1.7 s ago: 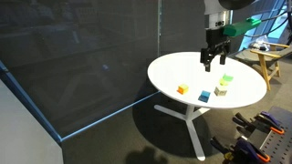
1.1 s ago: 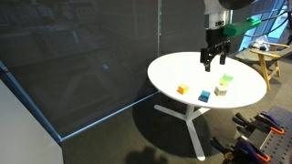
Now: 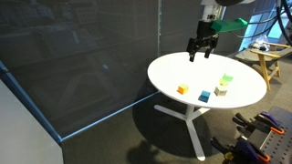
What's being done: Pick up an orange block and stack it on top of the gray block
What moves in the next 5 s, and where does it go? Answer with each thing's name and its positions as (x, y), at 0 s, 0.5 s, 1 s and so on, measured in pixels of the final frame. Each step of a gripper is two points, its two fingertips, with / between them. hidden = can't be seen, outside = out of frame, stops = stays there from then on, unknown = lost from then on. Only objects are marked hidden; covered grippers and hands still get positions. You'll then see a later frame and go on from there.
gripper: (206, 58)/(192, 61) (198, 54)/(184, 57) (193, 54)/(180, 56) (192, 57)/(179, 59) (192, 60)/(179, 62) (194, 64)/(181, 66) (193, 67)/(181, 69) (193, 69)/(180, 71) stops

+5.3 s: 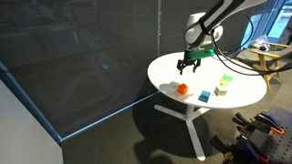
gripper: (194, 72)/(182, 74) (196, 75)/(185, 78) (195, 77)/(184, 80) (192, 79)/(182, 83) (189, 80)/(179, 83) (188, 81)/(178, 84) (188, 83)/(178, 87) (188, 85)/(178, 88) (186, 87)/(180, 89) (186, 86)/(181, 88) (187, 81)/(181, 83)

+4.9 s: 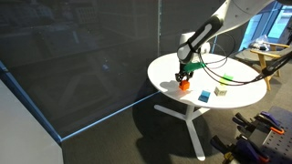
orange block: (184, 85) (185, 79) (187, 73) (194, 68) (203, 66) (211, 67) (214, 71) (218, 74) (224, 75) (226, 78) (226, 80)
gripper: (187, 83)/(181, 85) (187, 77)/(181, 78) (189, 71)/(183, 72) (197, 67)/(190, 68) (206, 64)/(199, 66) (214, 65)/(207, 66) (218, 70)/(210, 71) (221, 73)/(213, 74) (228, 74)/(220, 74) (230, 77)/(222, 77) (230, 80)/(222, 80)

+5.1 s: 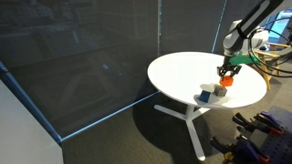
gripper: (230, 80)/(222, 81) (228, 81)/(220, 81) (227, 81)/(219, 82) (226, 82)/(219, 83) (228, 82)/(218, 83) (229, 80)/(216, 82) (228, 78)/(215, 79) (224, 74)/(212, 75) (218, 69)/(206, 71) (212, 67)/(200, 70) (212, 67)/(200, 70)

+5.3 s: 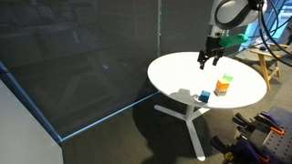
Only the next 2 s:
gripper: (214, 65)/(202, 69) (219, 60)/(206, 63) (221, 54)/(208, 57) (226, 53)/(213, 56) (230, 53)/(217, 57)

